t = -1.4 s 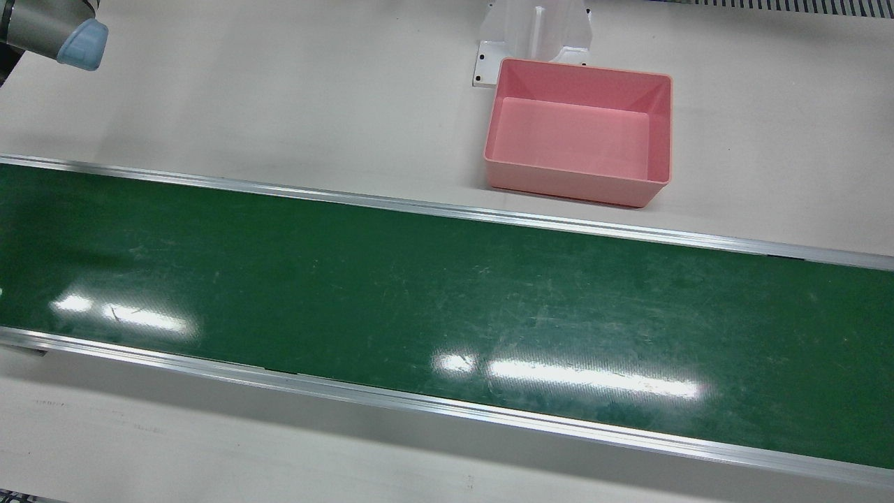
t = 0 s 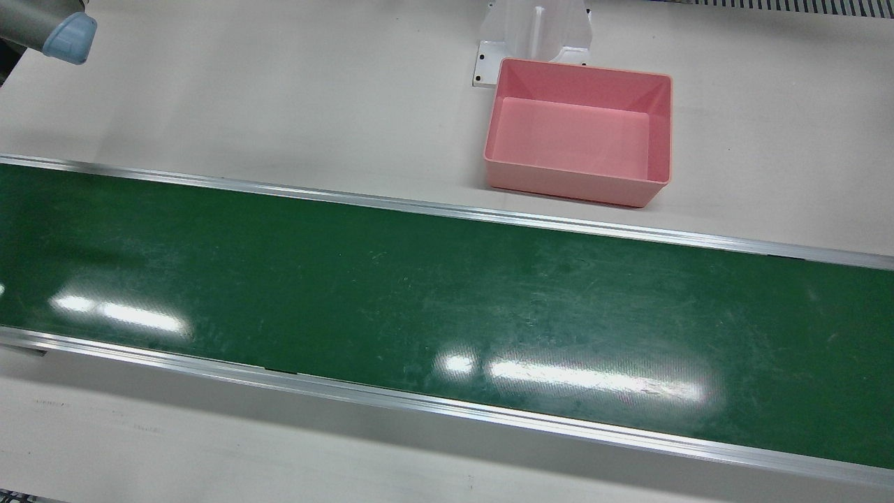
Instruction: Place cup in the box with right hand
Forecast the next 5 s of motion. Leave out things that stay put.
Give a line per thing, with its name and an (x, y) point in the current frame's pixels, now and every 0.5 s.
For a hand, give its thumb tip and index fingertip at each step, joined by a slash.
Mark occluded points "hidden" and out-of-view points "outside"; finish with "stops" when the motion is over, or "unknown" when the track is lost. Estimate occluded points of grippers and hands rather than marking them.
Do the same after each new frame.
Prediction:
light blue plastic cup: hidden hidden hidden (883, 348) (837, 341) (792, 334) (746, 328) (701, 321) (655, 315) (608, 308) (563, 302)
five-fingered robot hand: outside outside outside outside outside outside outside outside (169, 202)/(123, 307) (179, 191)/(125, 312) (196, 193)/(146, 310)

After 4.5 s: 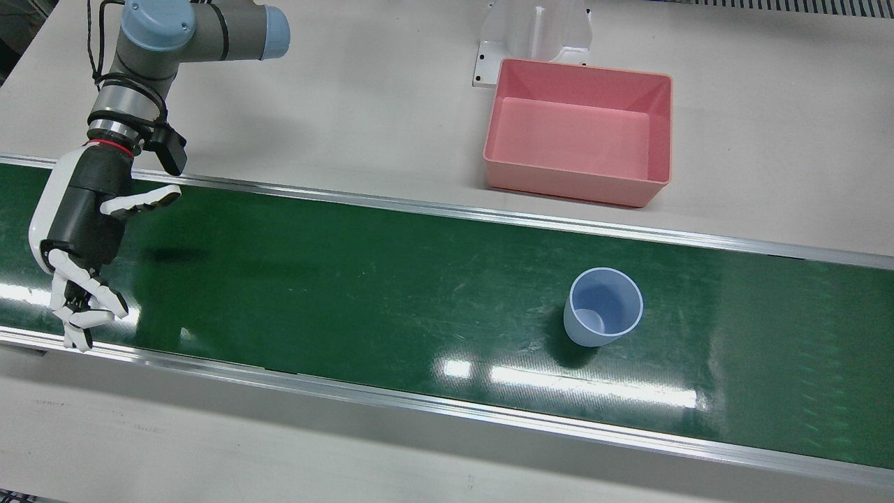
light blue plastic cup: (603, 307) (558, 301) (513, 295) (468, 288) (421, 282) (374, 276) (330, 270) (289, 264) (248, 259) (212, 253) (201, 236)
five-fingered robot hand: (180, 190)/(126, 313) (198, 193)/(148, 310) (215, 196)/(170, 307) (226, 199)/(185, 304) (227, 200)/(187, 302) (227, 201)/(189, 300) (229, 202)/(191, 300) (233, 203)/(194, 301) (237, 205)/(197, 302) (236, 202)/(197, 302) (240, 183)/(206, 286)

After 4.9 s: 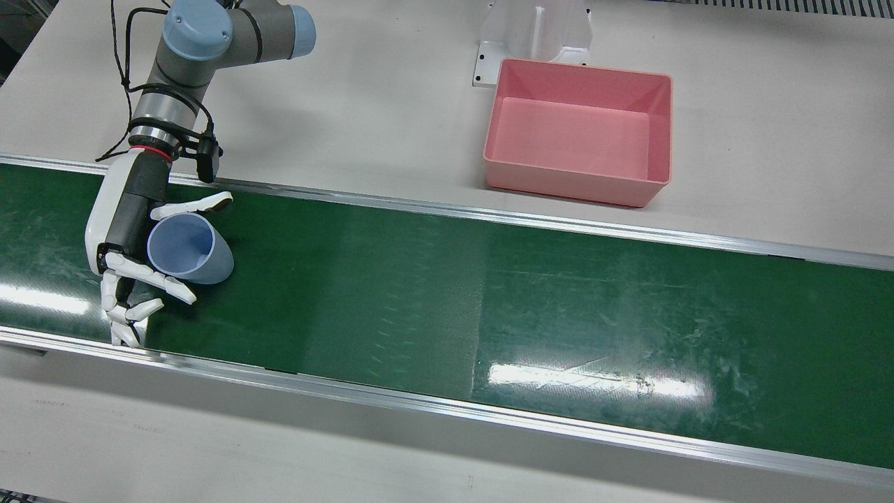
light blue plastic cup: (190, 249) (251, 177) (312, 105) (375, 44) (455, 57) (536, 71) (535, 84) (532, 96) (529, 108) stops
five-fingered robot hand: (230, 196)/(194, 300) (281, 128)/(261, 223) (331, 61)/(327, 146) (385, 4)/(396, 80) (467, 17)/(478, 95) (549, 29)/(559, 110) (489, 37)/(493, 124) (424, 46)/(422, 137) (366, 53)/(359, 149) outside outside

